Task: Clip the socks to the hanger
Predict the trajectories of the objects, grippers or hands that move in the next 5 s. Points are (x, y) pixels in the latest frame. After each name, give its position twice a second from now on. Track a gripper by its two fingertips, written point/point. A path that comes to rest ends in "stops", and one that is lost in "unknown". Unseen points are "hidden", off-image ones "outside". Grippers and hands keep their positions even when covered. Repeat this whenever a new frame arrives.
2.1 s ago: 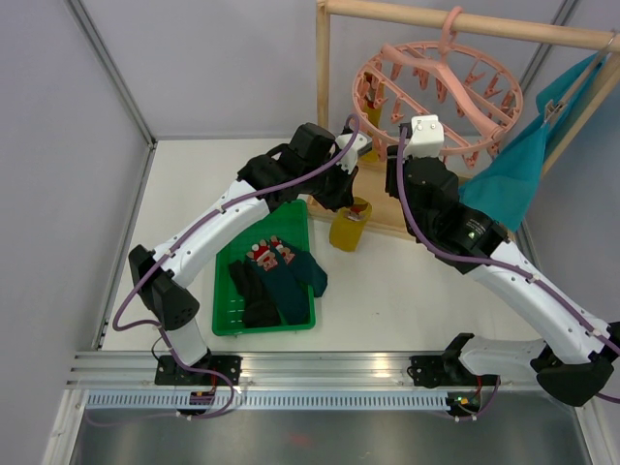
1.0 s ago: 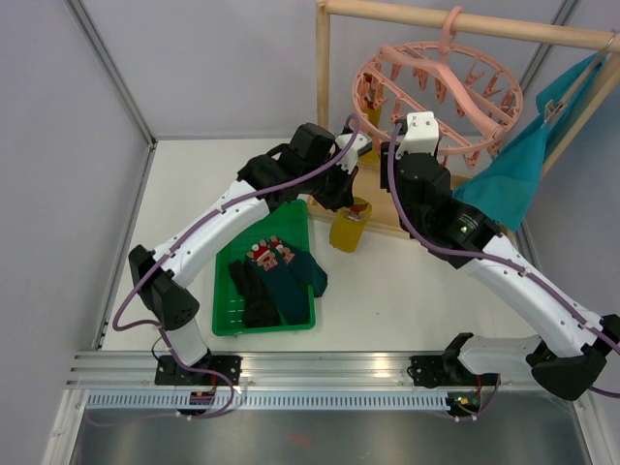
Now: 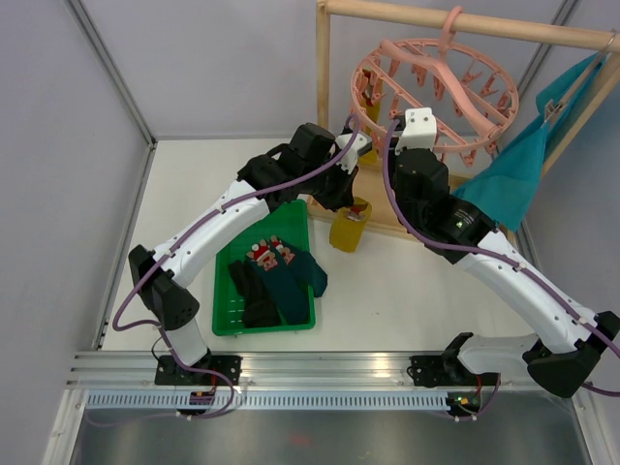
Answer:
yellow reindeer sock: (350, 224) (358, 218) (367, 208) (375, 193) (378, 190) (379, 192) (374, 191) (375, 192) (366, 193) (365, 193) (360, 182)
robot's left gripper: (351, 203)/(351, 203) (358, 193)/(358, 193) (369, 186)/(369, 186) (376, 170)/(376, 170) (380, 166)/(380, 166) (380, 169)/(380, 169) (379, 166)/(379, 166) (382, 164)/(382, 164) stops
robot's right gripper: (399, 153)/(413, 152) (397, 153)/(409, 152) (395, 153)/(407, 152) (397, 153)/(408, 153) (396, 153)/(408, 153) (397, 153)/(408, 153) (397, 153)/(409, 153) (397, 153)/(408, 153) (396, 154)/(407, 154) (396, 155)/(408, 155) (383, 157)/(416, 157)

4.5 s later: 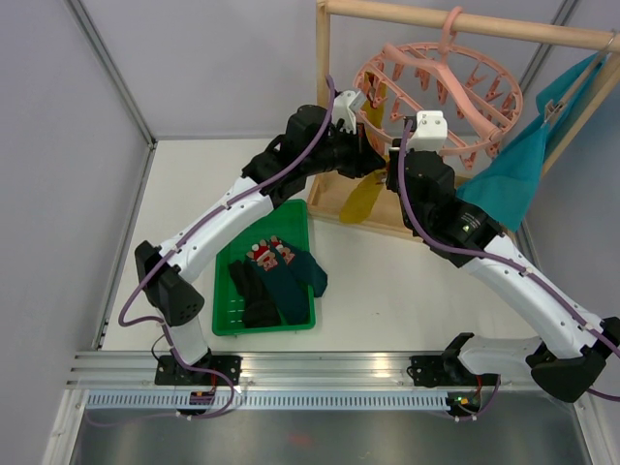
yellow reindeer sock: (366, 193) (360, 182) (353, 171) (333, 158) (353, 171) (367, 180) (366, 177) (349, 178) (354, 178) (360, 180) (366, 181)
yellow reindeer sock: (374, 117) (372, 114) (370, 110) (385, 106) (395, 102) (402, 99) (401, 97) (407, 101) (405, 99) (400, 104) (394, 114)
robot's left gripper: (383, 162)/(383, 162) (384, 163)/(384, 163) (368, 151)/(369, 151) (350, 121)/(352, 122) (349, 121)/(355, 122) (310, 165)/(318, 165) (250, 239)/(263, 237) (247, 264)/(261, 260) (250, 257)/(266, 252) (253, 254)/(266, 249) (257, 253)/(261, 251)
robot's right gripper: (396, 155)/(408, 155) (383, 157)/(416, 157) (380, 165)/(418, 161) (403, 172)/(442, 168) (408, 181)/(447, 175) (411, 188)/(451, 182) (384, 214)/(420, 203) (372, 224)/(406, 213) stops

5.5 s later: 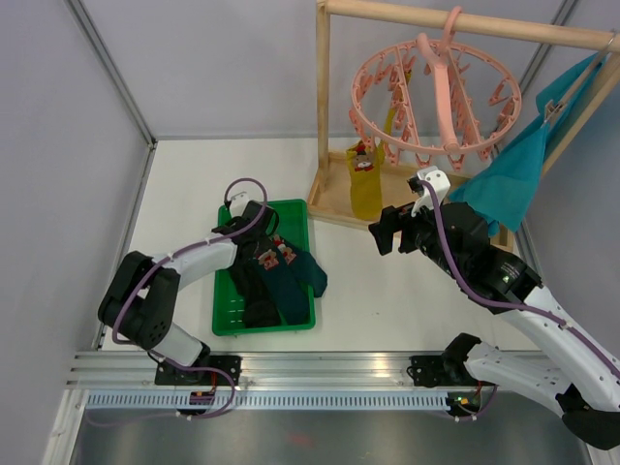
dark teal reindeer sock: (281, 284) (281, 284) (281, 284) (281, 283) (281, 282) (281, 280) (282, 277) (281, 276) (281, 276) (281, 275) (279, 250)
robot's left gripper: (259, 246)/(261, 246) (256, 250)/(267, 245) (264, 247)/(264, 247) (260, 238)/(260, 238) (253, 244)/(265, 240) (251, 254)/(265, 250) (260, 246)/(261, 246) (258, 234)/(258, 234) (252, 245)/(262, 242) (254, 243)/(263, 240) (262, 238)/(262, 238)

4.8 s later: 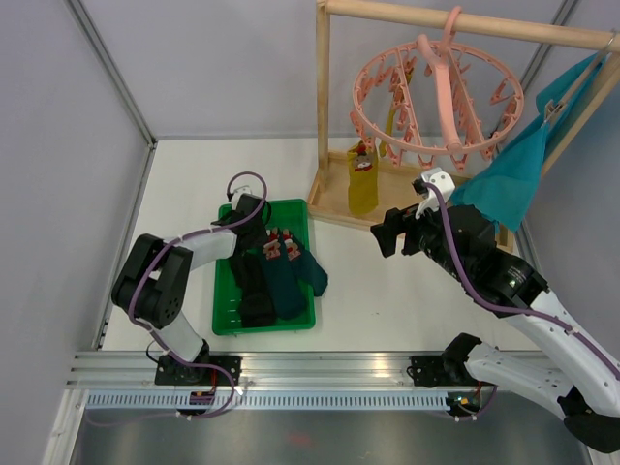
yellow reindeer sock: (394, 110) (396, 110) (395, 111) (395, 111) (396, 110) (395, 110) (395, 110) (397, 108) (401, 102) (405, 98) (408, 95)
dark teal reindeer sock: (281, 274) (278, 226) (285, 227) (309, 245) (333, 239) (343, 232) (343, 233) (343, 233) (344, 231) (352, 227) (371, 214)
robot's left gripper: (260, 239)/(261, 239) (263, 205)/(263, 205) (280, 204)/(280, 204) (321, 220)/(321, 220) (341, 207)/(341, 207) (343, 204)/(343, 204) (343, 203)/(343, 203) (342, 202)/(342, 202) (342, 202)/(342, 202) (351, 197)/(351, 197) (379, 179)/(379, 179)
robot's right gripper: (373, 228)/(405, 215) (374, 226)/(407, 213) (382, 202)/(418, 193) (393, 180)/(433, 175) (411, 179)/(451, 176) (407, 173)/(441, 169) (414, 163)/(445, 161) (416, 160)/(443, 159) (416, 158)/(436, 156) (420, 156)/(432, 156) (417, 155)/(427, 155)

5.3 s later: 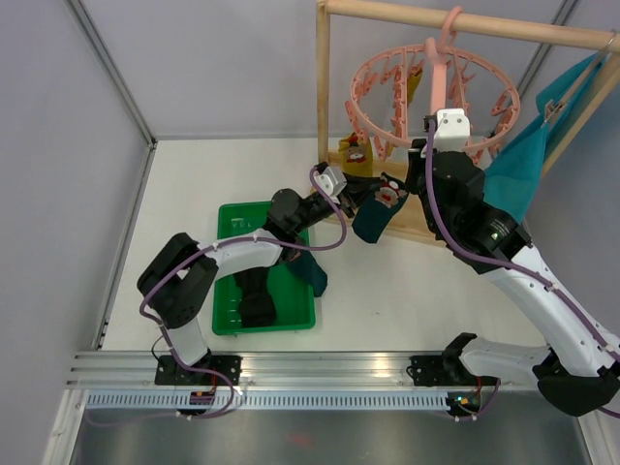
yellow reindeer sock: (356, 171) (356, 169) (355, 169) (355, 169) (355, 169) (354, 168) (355, 169) (359, 173) (352, 166) (361, 146) (374, 144)
yellow reindeer sock: (410, 94) (412, 98) (411, 99) (410, 97) (410, 97) (410, 97) (409, 96) (406, 98) (406, 95) (462, 118) (465, 123)
dark teal reindeer sock: (380, 207) (383, 196) (379, 198) (378, 200) (378, 199) (377, 195) (375, 192) (371, 189) (352, 169) (333, 154) (359, 178)
robot's left gripper: (383, 179)/(383, 179) (387, 164)/(387, 164) (387, 163)/(387, 163) (384, 170)/(384, 170) (383, 167)/(383, 167) (382, 164)/(382, 164) (383, 157)/(383, 157) (381, 154)/(381, 154) (351, 129)/(351, 129) (339, 109)/(342, 110) (294, 148)/(305, 148)
robot's right gripper: (414, 155)/(423, 155) (408, 155)/(418, 154) (408, 154)/(418, 154) (409, 154)/(418, 153) (409, 154)/(418, 153) (409, 154)/(418, 153) (409, 154)/(418, 153) (392, 157)/(425, 154) (395, 159)/(431, 155) (404, 167)/(440, 163) (409, 177)/(445, 172)

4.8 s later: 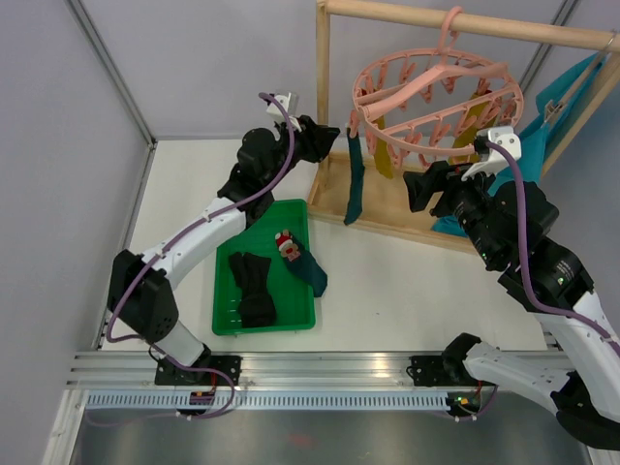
yellow reindeer sock: (380, 145) (367, 142) (354, 139) (353, 148) (349, 152) (354, 158) (357, 162) (359, 165) (353, 166) (356, 165) (351, 163)
yellow reindeer sock: (471, 126) (458, 119) (446, 112) (441, 110) (432, 110) hidden hidden (417, 99) stops
dark teal reindeer sock: (356, 177) (364, 180) (372, 182) (373, 189) (379, 188) (379, 190) (385, 193) (393, 196) (394, 195) (395, 195) (389, 191)
dark teal reindeer sock: (302, 263) (302, 263) (302, 263) (303, 263) (304, 262) (304, 259) (316, 255) (330, 250) (344, 252) (373, 238) (392, 226)
robot's left gripper: (328, 126)/(338, 128) (266, 197)/(279, 195) (265, 239)/(277, 236) (274, 243)/(286, 240) (281, 240)/(290, 236) (289, 232)/(289, 232) (301, 187)/(301, 187) (331, 218)/(331, 218) (351, 228)/(351, 228) (382, 227)/(382, 227) (402, 202)/(402, 202)
robot's right gripper: (407, 172)/(443, 168) (405, 183)/(440, 177) (405, 188)/(439, 182) (405, 192)/(440, 186) (409, 192)/(444, 186) (410, 192)/(445, 186) (413, 185)/(449, 180) (418, 174)/(455, 170) (409, 180)/(444, 174) (424, 183)/(458, 180) (434, 185)/(463, 184)

